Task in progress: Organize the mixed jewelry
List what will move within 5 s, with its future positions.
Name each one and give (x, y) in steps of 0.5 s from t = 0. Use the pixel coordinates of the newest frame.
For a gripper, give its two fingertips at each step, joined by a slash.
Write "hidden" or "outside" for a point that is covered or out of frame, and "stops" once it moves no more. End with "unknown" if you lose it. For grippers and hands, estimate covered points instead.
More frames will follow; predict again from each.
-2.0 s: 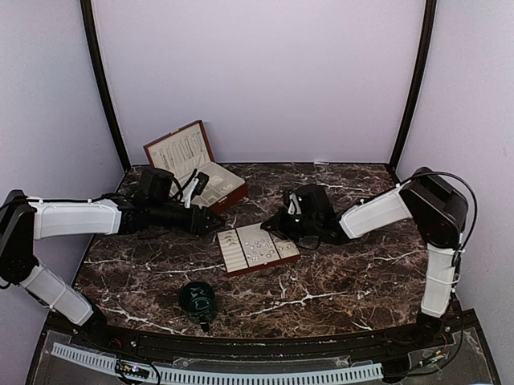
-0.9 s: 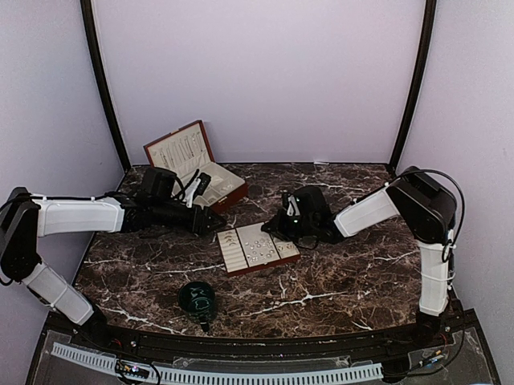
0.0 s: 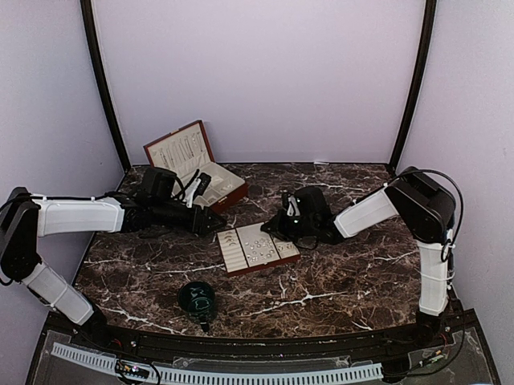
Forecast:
robot's left gripper: (214, 220)/(225, 223) (214, 220)/(225, 223) (214, 220)/(225, 223) (214, 220)/(225, 223) (214, 220)/(225, 223) (214, 220)/(225, 223) (214, 220)/(225, 223) (214, 220)/(225, 223) (214, 220)/(225, 223) (214, 218)/(225, 221) (187, 205)/(201, 207)
robot's right gripper: (263, 228)/(263, 228) (263, 229)/(264, 229) (264, 229)/(264, 229) (265, 228)/(266, 228) (268, 227)/(270, 228) (271, 228)/(273, 229) (275, 228)/(276, 229) (278, 229)/(280, 229) (281, 230)/(283, 231) (281, 229)/(285, 231) (281, 209)/(294, 213)

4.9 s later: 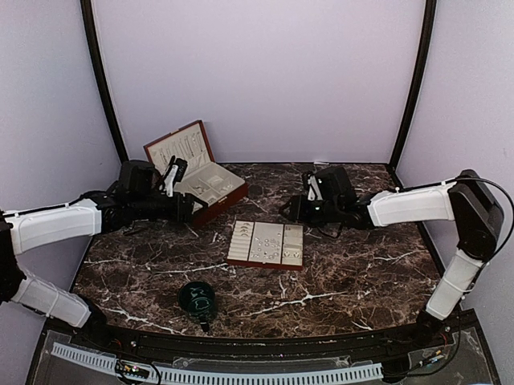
small earring: (149, 269) (149, 269) (149, 269) (149, 269) (149, 269) (151, 263) (164, 235) (196, 200) (219, 195) stops
robot's left gripper: (193, 204)/(207, 206) (156, 234)/(171, 231) (148, 259)/(155, 257) (145, 266)/(151, 264) (145, 268)/(148, 267) (147, 268)/(147, 267) (160, 236)/(161, 236) (199, 192)/(199, 192) (218, 194)/(218, 194) stops
robot's right gripper: (281, 211)/(293, 215) (287, 211)/(303, 214) (286, 210)/(303, 213) (287, 213)/(303, 215) (286, 212)/(303, 215) (287, 213)/(303, 216) (283, 201)/(298, 205) (257, 185)/(264, 187) (239, 188)/(247, 187) (223, 194)/(229, 192) (223, 197)/(226, 196)

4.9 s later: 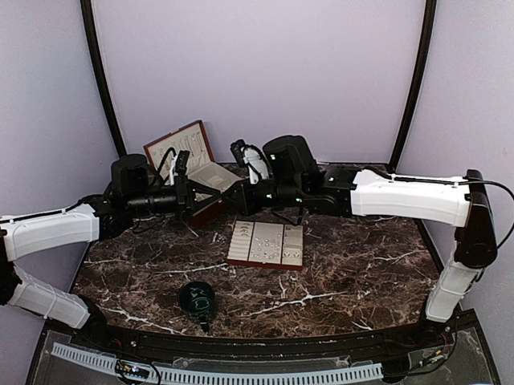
jewelry tray with cream compartments: (266, 245) (266, 245) (266, 245) (266, 245) (266, 245) (269, 245) (273, 245) stops
small earring: (221, 194) (222, 195) (239, 200) (263, 208) (284, 216) (286, 222) (288, 227) (288, 231) (279, 235) (274, 239) (271, 243)
robot's left gripper: (220, 195)/(220, 195) (220, 195)/(220, 195) (219, 196)/(220, 194) (204, 214)/(217, 204) (208, 247)/(225, 240) (218, 256)/(233, 250) (234, 261)/(247, 258) (237, 253)/(249, 253) (191, 198)/(205, 197) (187, 201)/(201, 200) (187, 202)/(201, 202)
robot's right gripper: (222, 197)/(226, 196) (225, 197)/(225, 197) (226, 195)/(226, 195) (252, 193)/(253, 193) (285, 216)/(285, 216) (290, 221)/(290, 221) (290, 226)/(290, 226) (295, 232)/(295, 232) (286, 226)/(286, 226) (283, 227)/(284, 227) (281, 232)/(281, 232)

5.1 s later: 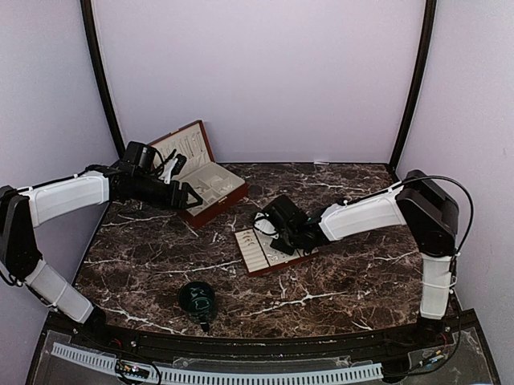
small earring: (271, 245) (271, 245) (271, 245) (270, 246) (269, 249) (269, 217) (264, 196) (260, 199) (259, 201) (257, 204) (252, 204)
robot's left gripper: (187, 202)/(201, 202) (187, 202)/(201, 202) (187, 202)/(201, 202) (187, 202)/(201, 202) (187, 202)/(201, 202) (197, 201)/(208, 200) (245, 198)/(251, 198) (253, 199)/(256, 198) (256, 203)/(257, 203) (258, 205)/(258, 205) (254, 211)/(254, 211)
robot's right gripper: (281, 232)/(281, 232) (282, 230)/(282, 230) (282, 230)/(282, 230) (282, 231)/(282, 231) (279, 234)/(279, 234) (274, 212)/(274, 212) (266, 191)/(266, 191) (263, 199)/(263, 199) (262, 200)/(263, 200) (261, 201)/(261, 201) (260, 204)/(273, 191)

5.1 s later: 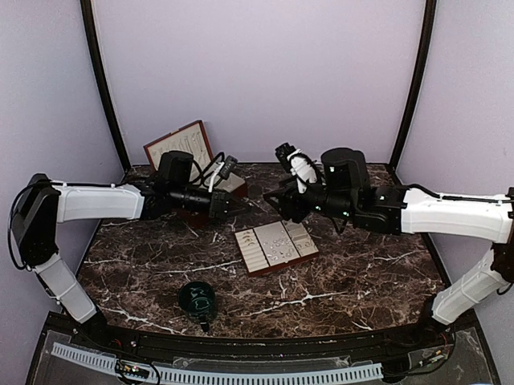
small earring: (248, 202) (244, 201) (242, 201) (243, 201) (243, 202) (243, 202) (246, 200) (257, 198) (267, 214) (273, 225) (276, 229)
robot's left gripper: (250, 209)/(250, 210) (238, 199)/(239, 200) (240, 205)/(241, 205) (241, 206)/(242, 207) (242, 207)/(242, 208) (242, 208)/(242, 208) (241, 206)/(244, 211) (235, 198)/(244, 211) (210, 181)/(221, 183) stops
robot's right gripper: (265, 196)/(280, 185) (250, 194)/(259, 194) (241, 204)/(247, 204) (244, 206)/(247, 206) (244, 206)/(246, 205) (244, 206)/(245, 206) (246, 204)/(246, 204) (263, 195)/(263, 195) (269, 213)/(269, 213) (275, 225)/(275, 225) (279, 229)/(279, 229)

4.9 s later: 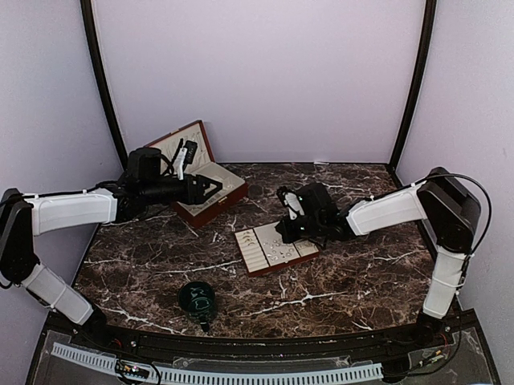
robot's left gripper: (210, 184)/(221, 186) (210, 184)/(221, 187) (210, 186)/(222, 188) (211, 186)/(222, 188) (211, 186)/(222, 188) (211, 186)/(222, 188) (205, 182)/(218, 183) (184, 179)/(201, 173) (177, 210)/(193, 197) (176, 215)/(192, 202) (179, 215)/(187, 209)
robot's right gripper: (278, 228)/(278, 228) (281, 230)/(281, 230) (282, 231)/(282, 231) (282, 231)/(282, 231) (281, 232)/(281, 232) (280, 233)/(283, 232) (281, 220)/(290, 218) (289, 192)/(310, 188) (298, 182)/(322, 179) (298, 184)/(322, 182) (299, 185)/(322, 184)

